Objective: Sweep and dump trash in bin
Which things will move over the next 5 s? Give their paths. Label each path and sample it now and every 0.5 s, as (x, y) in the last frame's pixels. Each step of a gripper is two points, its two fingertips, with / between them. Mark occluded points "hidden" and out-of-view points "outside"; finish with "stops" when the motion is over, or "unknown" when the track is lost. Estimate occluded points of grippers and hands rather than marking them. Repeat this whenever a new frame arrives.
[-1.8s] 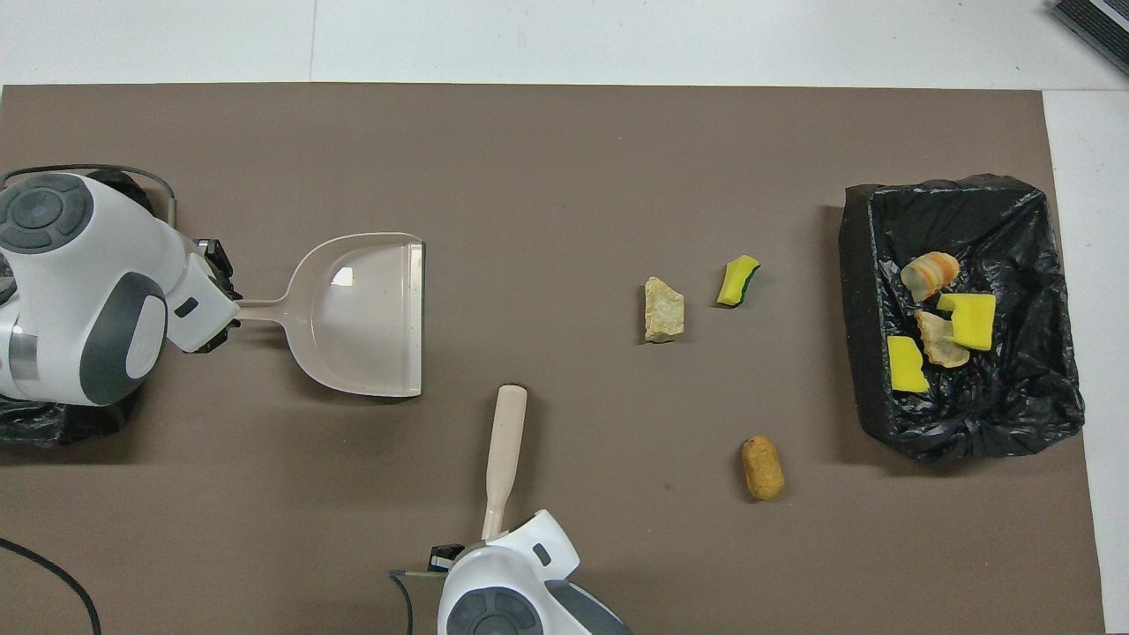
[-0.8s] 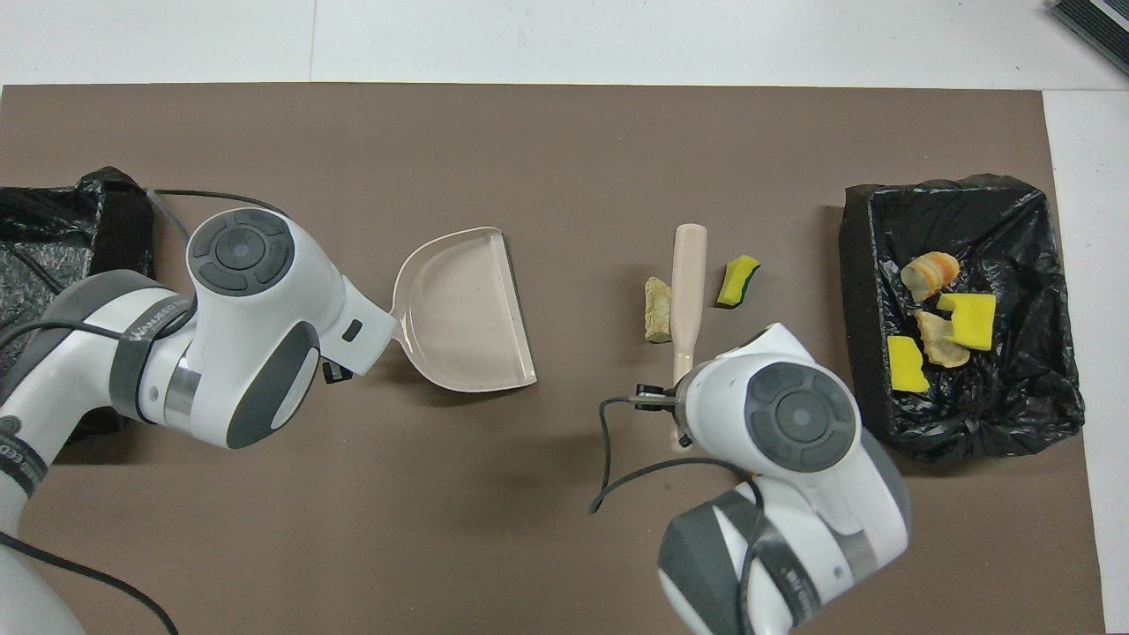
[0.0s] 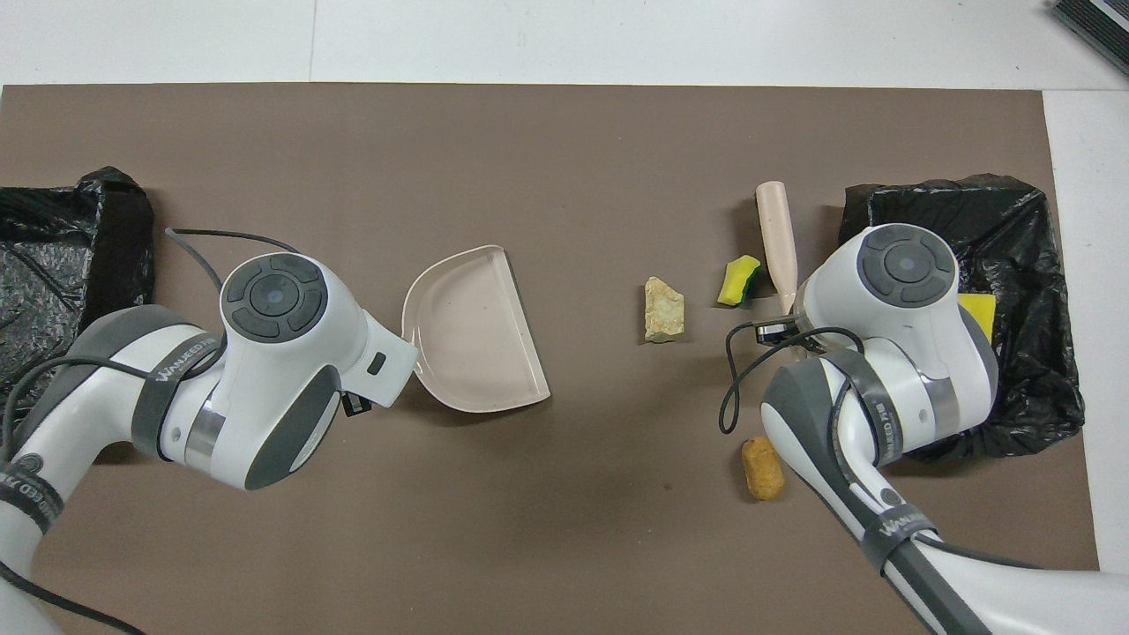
beige dustpan: (457, 337) (478, 340) (479, 344) (480, 347) (488, 347) (473, 351) (455, 348) (467, 356) (443, 350) (408, 339) (408, 343)
beige hand brush: (787, 291) (696, 331) (625, 366) (555, 401) (547, 406) (549, 406) (562, 391) (599, 392) (549, 387) (477, 379) (461, 373)
pale bread chunk: (663, 310) (639, 316) (568, 348) (497, 380) (497, 379) (489, 388) (471, 385) (477, 393) (451, 383) (415, 368) (417, 369)
yellow-green sponge piece: (737, 280) (671, 319) (597, 353) (524, 387) (515, 392) (519, 395) (525, 379) (560, 374) (514, 371) (448, 368) (445, 370)
robot's left gripper: (358, 375)/(352, 354) (380, 384)/(373, 362) (390, 391)/(383, 370) (389, 387)/(384, 365) (397, 382)/(394, 360) (378, 377)/(376, 355) (355, 371)/(353, 349) (366, 376)/(365, 354) (337, 364)/(336, 342) (294, 354)/(293, 330) (306, 367)/(305, 345)
robot's right gripper: (804, 336)/(785, 338) (720, 375)/(701, 378) (615, 418)/(597, 420) (572, 456)/(553, 459) (566, 464)/(546, 466) (567, 464)/(548, 467) (581, 457)/(560, 459) (621, 459)/(599, 460) (575, 478)/(554, 479) (477, 460)/(456, 460) (455, 429)/(433, 428)

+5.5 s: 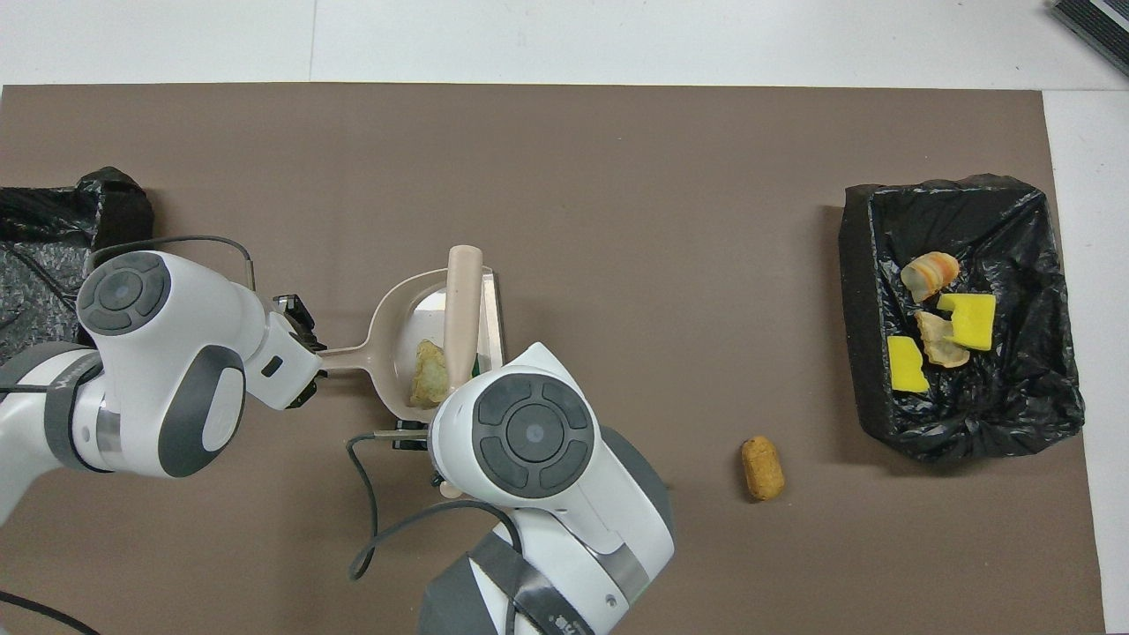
beige dustpan: (416, 349) (478, 381) (489, 389) (496, 394) (496, 400) (496, 400) (496, 400) (488, 398) (473, 388) (447, 367) (415, 342)
beige hand brush: (459, 367) (594, 405) (721, 459) (818, 519) (825, 543) (764, 518) (661, 452) (585, 438) (533, 430) stops
pale bread chunk: (429, 374) (485, 407) (496, 414) (505, 419) (505, 425) (505, 425) (505, 425) (484, 422) (462, 410) (437, 388) (403, 364)
yellow-green sponge piece: (459, 374) (525, 407) (536, 413) (543, 417) (543, 423) (543, 423) (543, 423) (517, 415) (491, 398) (467, 374) (432, 349)
brown nugget: (762, 467) (762, 467) hidden (762, 467) (758, 466) (734, 458) (631, 426) (563, 409) (515, 388) (496, 365) (463, 340)
robot's left gripper: (318, 370)/(318, 348) (379, 391)/(380, 369) (389, 399)/(390, 377) (400, 414)/(399, 391) (397, 420)/(396, 397) (397, 420)/(396, 397) (396, 420)/(395, 397) (395, 423)/(394, 400) (378, 412)/(376, 389) (352, 395)/(350, 373) (317, 374)/(314, 353)
robot's right gripper: (468, 440)/(445, 438) (605, 478)/(583, 476) (737, 534)/(715, 531) (849, 612)/(826, 611) (851, 622)/(830, 620) (773, 585)/(754, 580) (658, 515)/(640, 510) (563, 495)/(545, 490) (526, 497)/(507, 494) (538, 497)/(518, 498) (561, 503)/(540, 506)

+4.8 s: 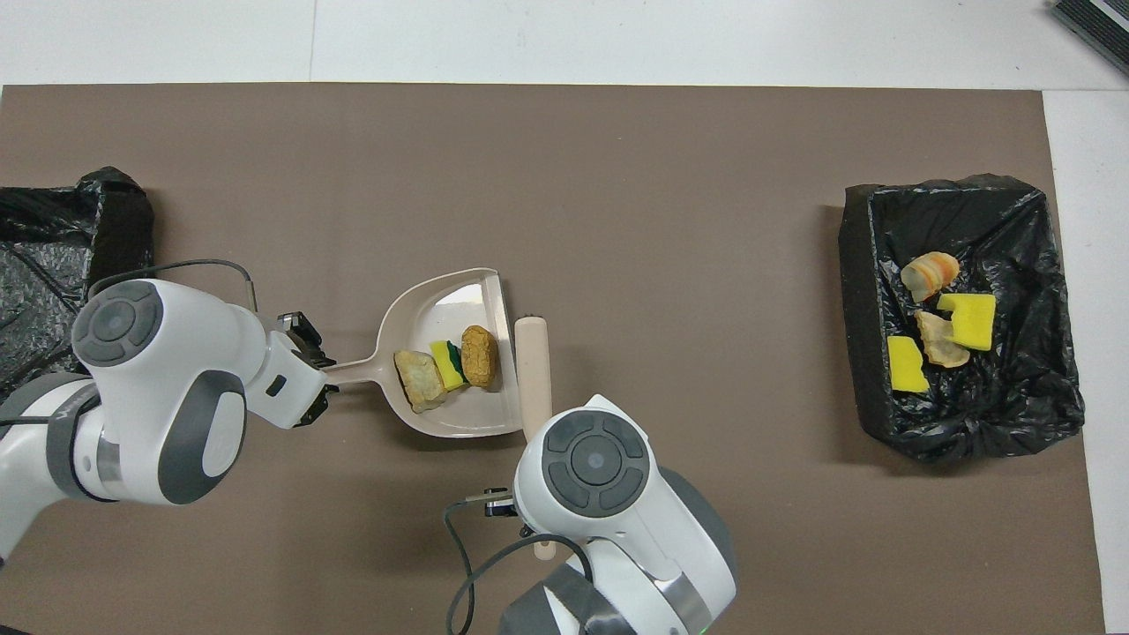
beige dustpan: (430, 358) (379, 314) (268, 263) (130, 252) (45, 293) (0, 321) hidden hidden hidden (18, 266) (91, 242)
beige hand brush: (538, 434) (535, 431) (518, 447) (509, 454) (512, 484) (524, 505) stops
pale bread chunk: (418, 379) (368, 337) (258, 290) (124, 279) hidden hidden hidden hidden hidden hidden hidden
yellow-green sponge piece: (448, 365) (396, 321) (286, 272) (151, 262) hidden hidden hidden (3, 342) stops
brown nugget: (478, 356) (428, 310) (319, 260) (187, 250) (81, 293) (5, 324) (13, 330) (32, 332) hidden hidden (39, 333)
robot's left gripper: (330, 386)/(328, 364) (275, 342)/(273, 320) (155, 292)/(154, 270) (3, 276)/(4, 251) outside outside outside outside outside outside outside
robot's right gripper: (553, 503)/(532, 504) (557, 501)/(535, 504) (533, 520)/(511, 522) (526, 521)/(504, 522) (518, 566)/(498, 566) (536, 573)/(516, 574) (536, 576)/(517, 576) (546, 574)/(502, 574) (590, 485)/(520, 472) (702, 432)/(625, 413) (850, 363)/(760, 348)

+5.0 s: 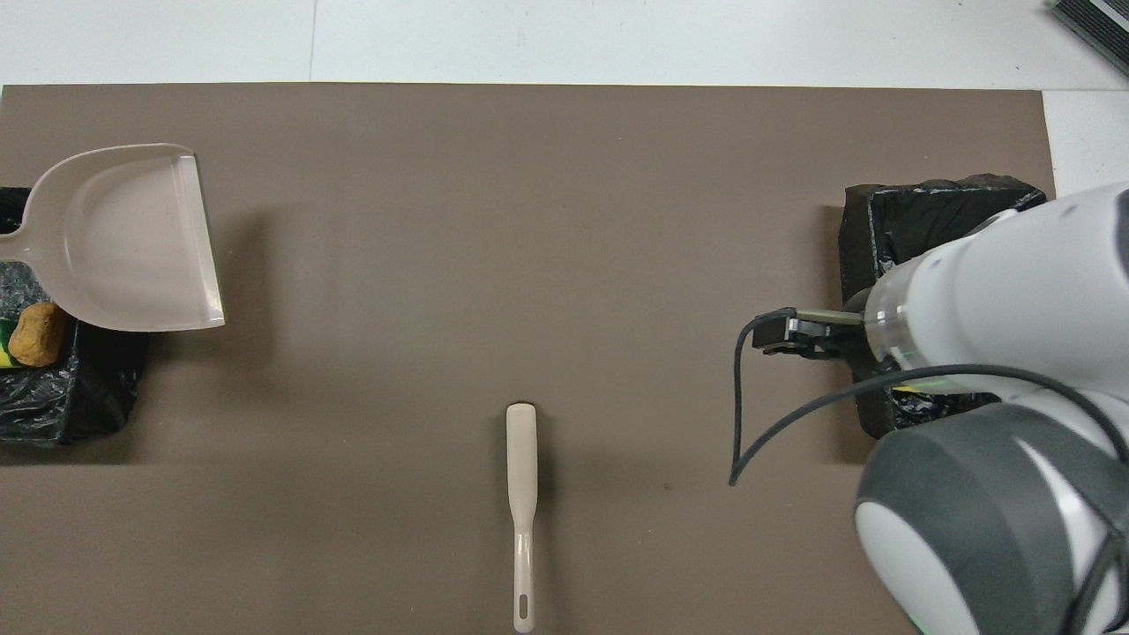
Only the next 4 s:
beige dustpan: (99, 240) (231, 221) (363, 201) (473, 226) (525, 246) stops
robot's left gripper: outside (146, 277)/(132, 256) (322, 288)/(300, 280) (473, 306)/(450, 304) (536, 326)/(514, 326) (478, 268)/(410, 278) (325, 231)/(253, 238) (172, 264)/(89, 264) (141, 285)/(47, 283)
robot's right gripper: (860, 359)/(769, 344) (933, 299)/(832, 290) (939, 289)/(838, 280) (969, 287)/(865, 279) (994, 306)/(891, 297) (1000, 315)/(898, 307) (1014, 313)/(911, 303) (1016, 309)/(913, 298) (987, 331)/(883, 326)

